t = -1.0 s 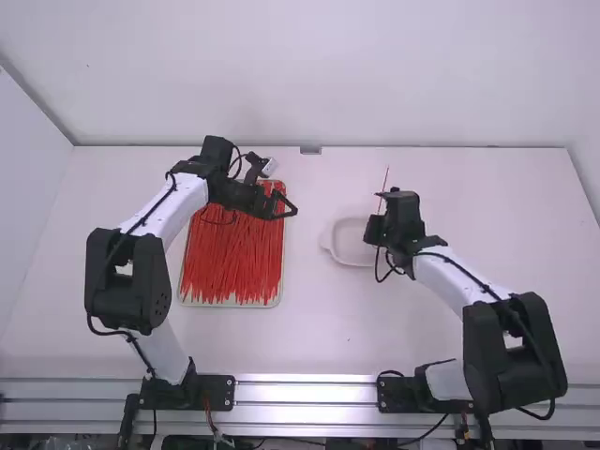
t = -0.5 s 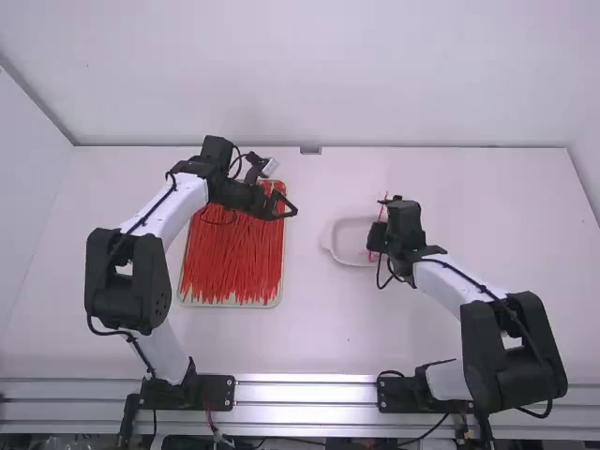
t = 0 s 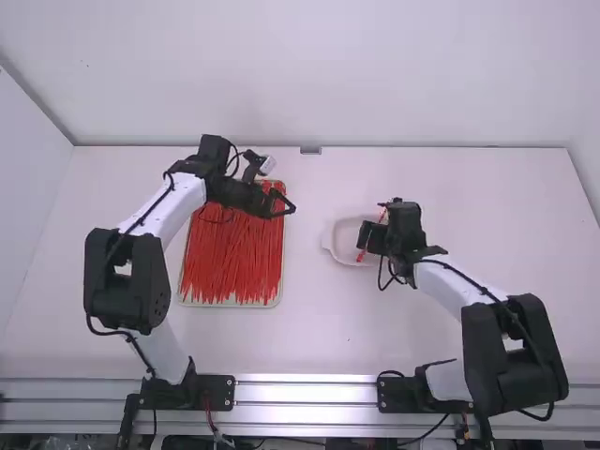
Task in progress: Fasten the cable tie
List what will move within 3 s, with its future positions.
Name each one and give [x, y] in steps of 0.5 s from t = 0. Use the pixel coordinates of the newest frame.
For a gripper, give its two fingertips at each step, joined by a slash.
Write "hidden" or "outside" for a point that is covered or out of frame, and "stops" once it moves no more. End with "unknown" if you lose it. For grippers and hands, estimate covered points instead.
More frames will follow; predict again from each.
robot's left gripper: [275, 203]/[294, 209] [255, 193]/[279, 200] [239, 190]/[269, 196] [225, 190]/[253, 194] [206, 188]/[229, 192] [186, 199]/[196, 199] [193, 237]/[193, 237]
robot's right gripper: [362, 229]/[397, 236] [369, 224]/[406, 230] [363, 227]/[403, 231] [380, 221]/[415, 223] [416, 246]/[439, 247] [419, 267]/[427, 267] [429, 258]/[429, 258]

